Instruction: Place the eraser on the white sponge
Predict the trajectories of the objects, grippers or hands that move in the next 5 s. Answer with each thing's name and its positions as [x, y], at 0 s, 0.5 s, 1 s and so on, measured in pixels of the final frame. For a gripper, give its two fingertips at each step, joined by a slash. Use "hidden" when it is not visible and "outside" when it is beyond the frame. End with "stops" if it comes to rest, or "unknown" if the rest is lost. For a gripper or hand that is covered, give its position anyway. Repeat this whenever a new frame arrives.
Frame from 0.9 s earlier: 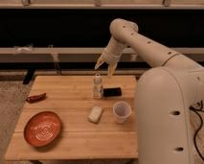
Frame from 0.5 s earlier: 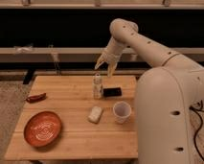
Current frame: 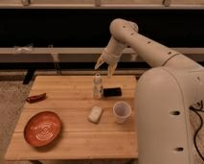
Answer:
robot's right gripper: [108, 79]/[95, 69] [108, 79]/[95, 69] [108, 79]/[95, 69] [109, 79]/[95, 70] [112, 82]/[100, 74] [114, 87]/[103, 78] [114, 91]/[103, 82] [114, 94]/[104, 86] [116, 96]/[107, 88] [116, 97]/[108, 89] [115, 97]/[107, 90]

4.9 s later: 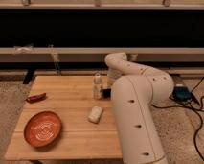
black rectangular eraser: [112, 93] [112, 94] [113, 91] [113, 88] [112, 89] [107, 96] [103, 101] [100, 107] [96, 111] [95, 111] [93, 113]
robot's right gripper: [116, 98]/[107, 89] [112, 95]/[110, 93] [113, 90]/[112, 90] [114, 86]/[113, 86] [110, 87]/[109, 86] [106, 96]/[105, 96] [98, 107]/[97, 107] [95, 110]/[94, 109] [95, 110]/[93, 110] [100, 112]/[87, 109] [103, 113]/[83, 109]

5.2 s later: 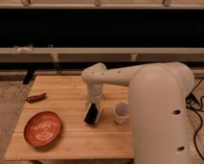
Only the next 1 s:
robot's right gripper: [103, 113]/[83, 109] [104, 112]/[84, 107] [106, 108]/[86, 102]

